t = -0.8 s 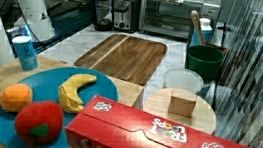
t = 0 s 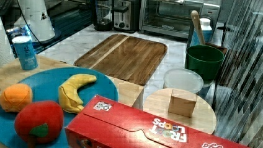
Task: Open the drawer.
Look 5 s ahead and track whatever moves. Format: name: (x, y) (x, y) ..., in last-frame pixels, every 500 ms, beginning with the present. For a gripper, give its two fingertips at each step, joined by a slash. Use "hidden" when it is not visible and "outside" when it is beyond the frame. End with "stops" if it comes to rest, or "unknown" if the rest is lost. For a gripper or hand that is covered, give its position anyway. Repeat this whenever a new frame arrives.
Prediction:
black robot gripper: outside outside outside outside (83, 62)/(102, 52) (84, 67)/(103, 58) (86, 72)/(104, 65) (88, 75)/(107, 68) (91, 75)/(111, 69) (96, 74)/(117, 69) (109, 67)/(128, 62)

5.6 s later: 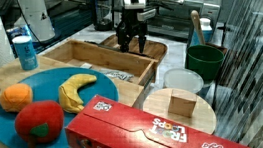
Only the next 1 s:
wooden drawer: (101, 67) (105, 64) (107, 63)
silver snack packet: (114, 77) (117, 74) (119, 72)
small white block: (83, 69) (86, 66) (88, 65)

